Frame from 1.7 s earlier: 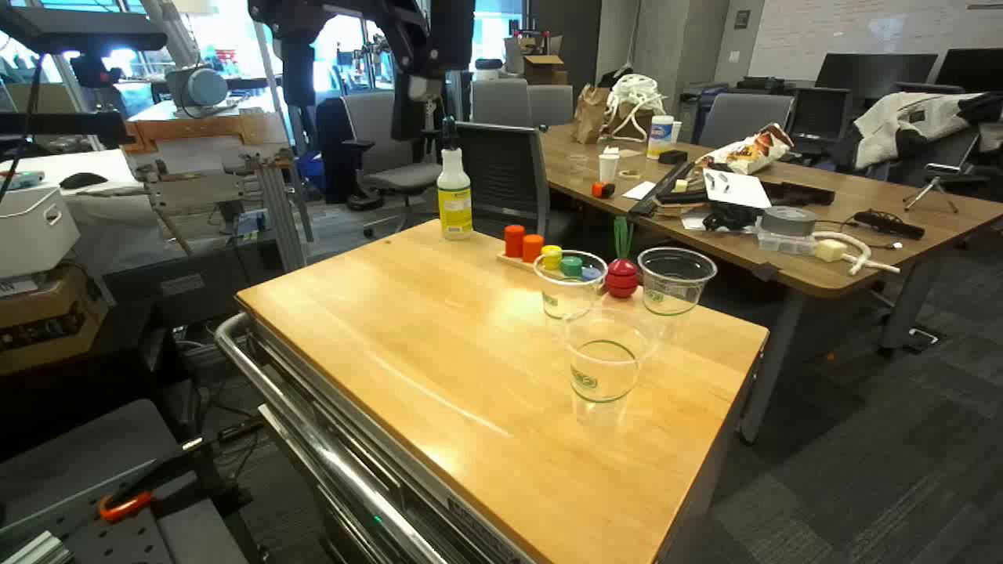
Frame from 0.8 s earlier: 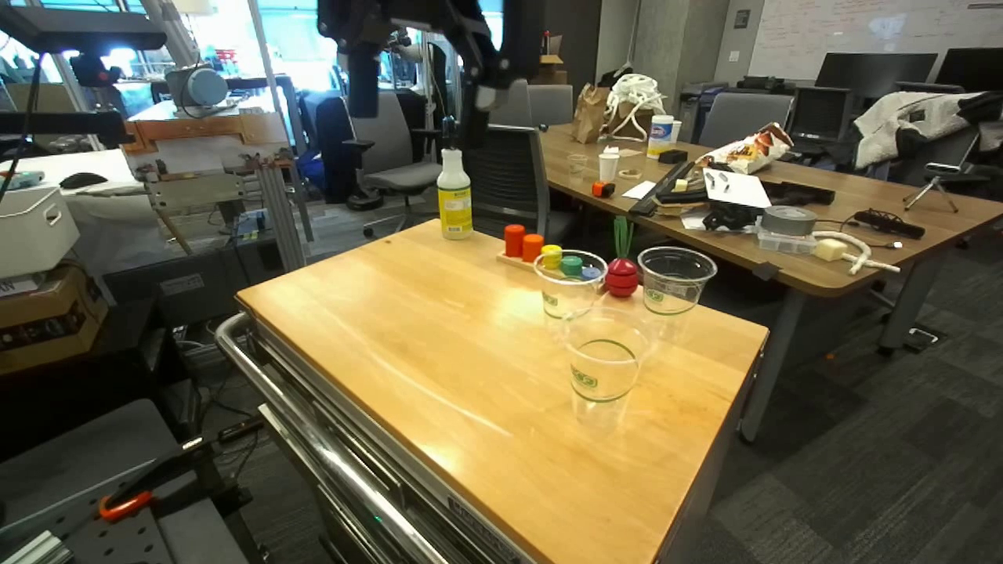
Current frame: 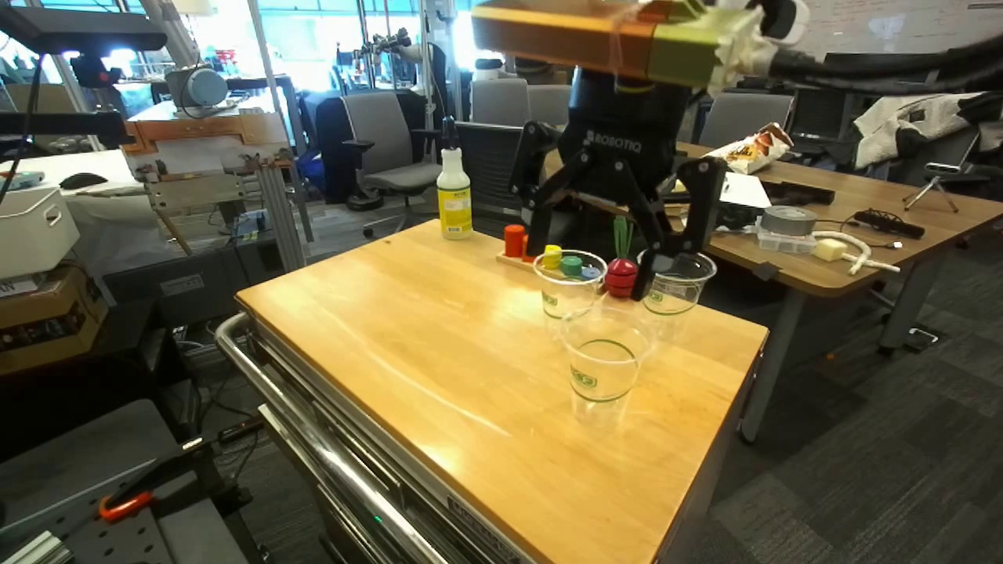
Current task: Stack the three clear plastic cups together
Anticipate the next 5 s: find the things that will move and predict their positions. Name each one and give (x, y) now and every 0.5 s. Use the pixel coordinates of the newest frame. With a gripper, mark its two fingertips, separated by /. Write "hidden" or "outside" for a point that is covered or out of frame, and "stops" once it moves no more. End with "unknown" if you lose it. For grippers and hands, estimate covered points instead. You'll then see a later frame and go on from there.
clear plastic cup: (603, 367) (603, 367) (603, 367) (603, 367) (602, 362) (601, 349) (575, 262) (549, 181) (560, 228) (572, 242) (569, 258)
gripper: (634, 296)/(538, 257) (664, 344)/(571, 301) (672, 365)/(586, 321) (655, 395)/(600, 362) (628, 368)/(621, 364) (630, 354)/(626, 352) (616, 223)/(612, 221) (573, 172)/(570, 171) (586, 228)/(583, 226) (605, 229)/(602, 227) (594, 256)/(591, 254)

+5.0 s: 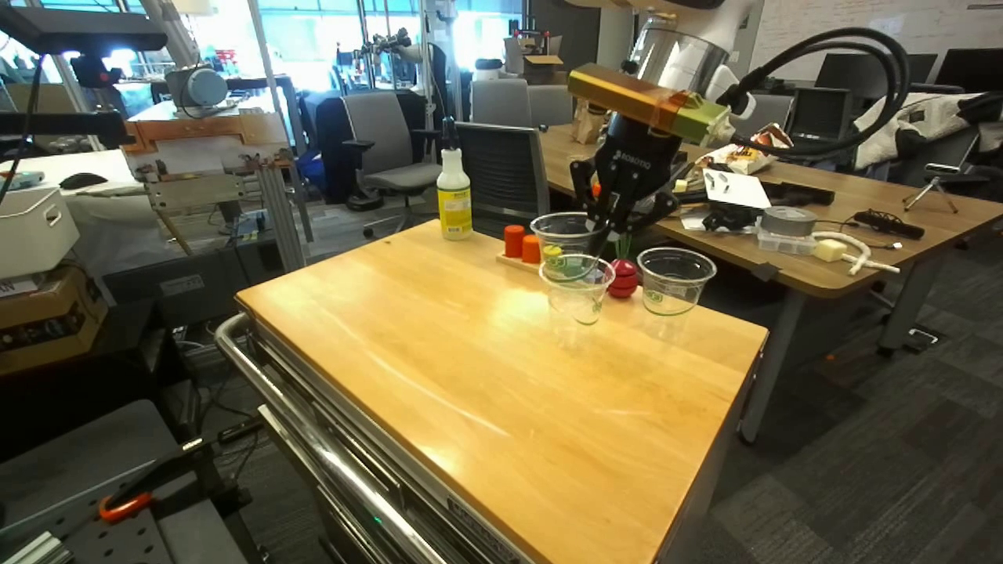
clear plastic cup: (569, 258) (563, 297) (564, 301) (564, 302) (562, 302) (552, 300) (552, 267) (586, 176) (630, 159) (664, 176) (669, 193)
clear plastic cup: (575, 298) (566, 305) (565, 306) (564, 307) (562, 307) (554, 306) (554, 273) (588, 184) (632, 166) (666, 183) (670, 199)
gripper: (594, 256)/(591, 254) (597, 287)/(581, 279) (636, 270)/(580, 247) (635, 298)/(565, 270) (600, 308)/(558, 290) (571, 314)/(567, 311) (578, 281)/(573, 279) (614, 167)/(609, 166) (656, 148)/(651, 146) (699, 175)/(694, 174) (691, 183)/(686, 181)

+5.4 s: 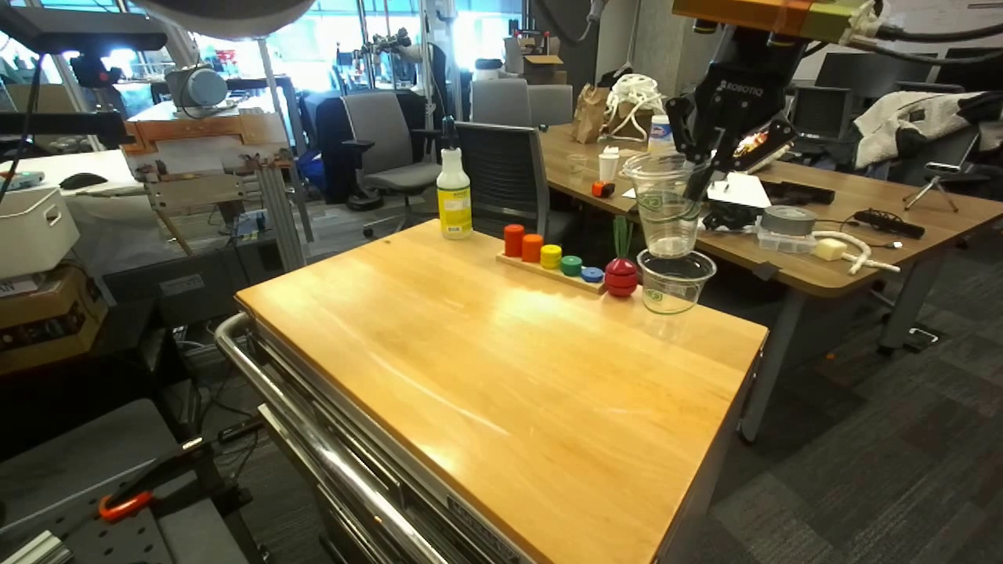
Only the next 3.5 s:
clear plastic cup: (668, 205) (668, 223) (681, 224) (671, 232) (674, 264) (677, 285) stops
clear plastic cup: (668, 211) (668, 229) (681, 230) (671, 238) (673, 270) (676, 290) stops
gripper: (694, 201)/(690, 199) (692, 221)/(688, 219) (707, 226)/(703, 224) (694, 236)/(690, 234) (694, 246)/(675, 236) (721, 247)/(661, 219) (768, 135)/(672, 121) outside

